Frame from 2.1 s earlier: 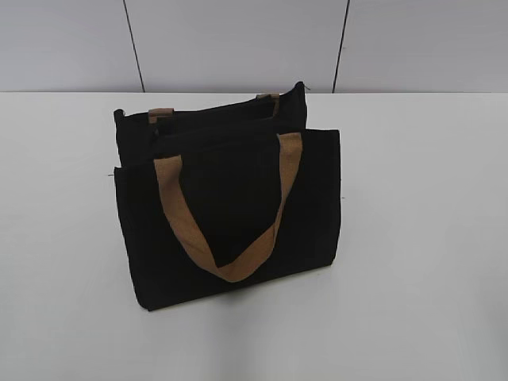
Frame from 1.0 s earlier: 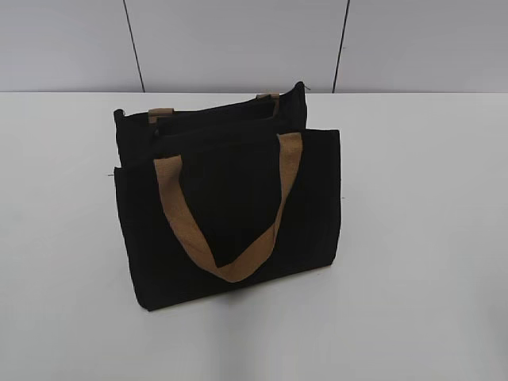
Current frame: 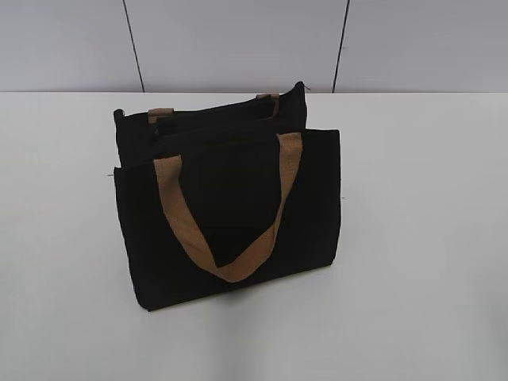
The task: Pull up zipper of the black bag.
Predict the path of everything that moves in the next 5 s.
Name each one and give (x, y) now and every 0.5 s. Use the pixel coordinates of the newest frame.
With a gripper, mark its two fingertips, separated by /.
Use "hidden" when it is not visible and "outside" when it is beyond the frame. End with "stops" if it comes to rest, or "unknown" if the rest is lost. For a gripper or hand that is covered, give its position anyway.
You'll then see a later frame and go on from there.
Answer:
robot's left gripper: outside outside outside outside outside outside/(30, 137) (57, 204)/(86, 214) (83, 245)/(107, 255) (105, 225)/(126, 241) (138, 220)/(157, 239) (146, 212)/(161, 227)

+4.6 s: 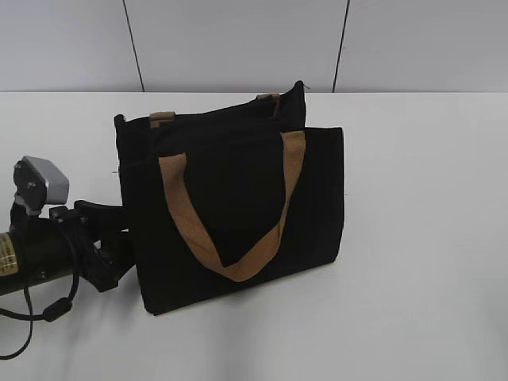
robot's left gripper: (143, 214)/(163, 234) (147, 216)/(162, 230) (149, 230)/(164, 245) (152, 231)/(165, 245) (156, 234)/(165, 244) (158, 236)/(165, 245) (155, 226)/(163, 235) (158, 229)/(159, 230) (140, 219)/(141, 220) (112, 182)/(112, 183) (84, 135)/(84, 135)

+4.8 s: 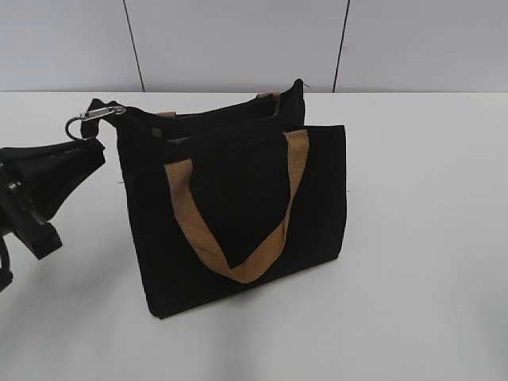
robot's left gripper: (96, 149)/(97, 150) (71, 123)/(72, 124) (61, 110)/(62, 111) (60, 107)/(61, 107) (60, 107)/(61, 108) (61, 109)/(62, 110) (61, 109)/(62, 110) (61, 109)/(62, 110) (61, 109)/(61, 109) (59, 104)/(60, 105) (59, 103)/(60, 104)
robot's right gripper: outside outside outside (499, 177)/outside (422, 169)/(440, 147) (272, 173)/(291, 148) (146, 198)/(170, 170) (121, 190)/(146, 166) (127, 191)/(151, 168) (122, 181)/(148, 160) (116, 170)/(144, 152)

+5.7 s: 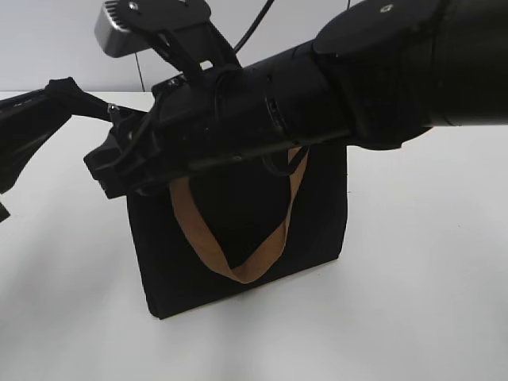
robot's left gripper: (59, 103)/(60, 104) (59, 103)/(60, 104) (59, 103)/(59, 103) (59, 104)/(60, 104) (58, 102)/(58, 103) (58, 103)/(59, 103) (62, 111)/(63, 112) (61, 117)/(62, 117) (59, 115)/(60, 115) (62, 119)/(63, 119) (54, 112)/(55, 112)
robot's right gripper: (94, 162)/(123, 142) (101, 162)/(120, 150) (101, 162)/(120, 150) (107, 158)/(115, 154) (114, 159)/(114, 159) (133, 152)/(133, 152) (168, 144)/(168, 144) (172, 152)/(172, 152) (173, 137)/(173, 137) (206, 126)/(206, 126) (233, 113)/(233, 113)

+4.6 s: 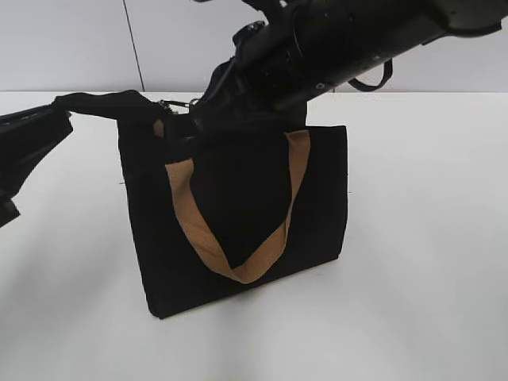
black tote bag with brown handles: (232, 198) (239, 192) (242, 189) (244, 188) (244, 185) (245, 186) (253, 186) (253, 187) (250, 194) stops
robot's left gripper: (60, 117)/(61, 117) (53, 115)/(53, 116) (50, 125)/(50, 126) (48, 124)/(48, 124) (44, 127)/(45, 127) (44, 127)/(44, 127) (42, 126)/(43, 126) (41, 124)/(41, 124) (44, 115)/(44, 115) (51, 120)/(51, 120) (52, 125)/(64, 132)
robot's right gripper: (206, 118)/(206, 118) (239, 112)/(239, 112) (240, 93)/(240, 93) (258, 96)/(258, 96) (274, 76)/(274, 76) (305, 82)/(305, 82) (349, 79)/(349, 79) (343, 79)/(343, 79) (322, 84)/(326, 82) (309, 101)/(335, 90) (325, 114)/(356, 100)

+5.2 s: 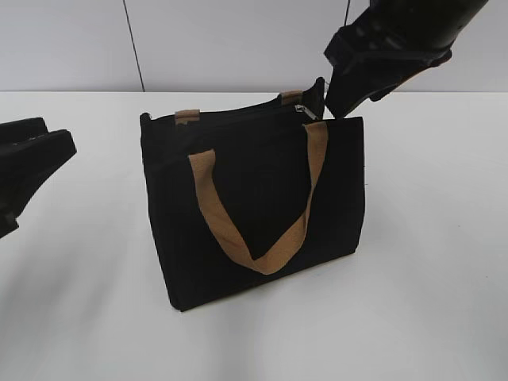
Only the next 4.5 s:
robot's left gripper: (47, 131)/(70, 143) (12, 131)/(40, 131) outside outside outside outside outside stops
robot's right gripper: (336, 110)/(368, 95) (354, 112)/(386, 96) (356, 114)/(388, 98) (385, 104)/(423, 89) (503, 79)/outside outside outside outside stops

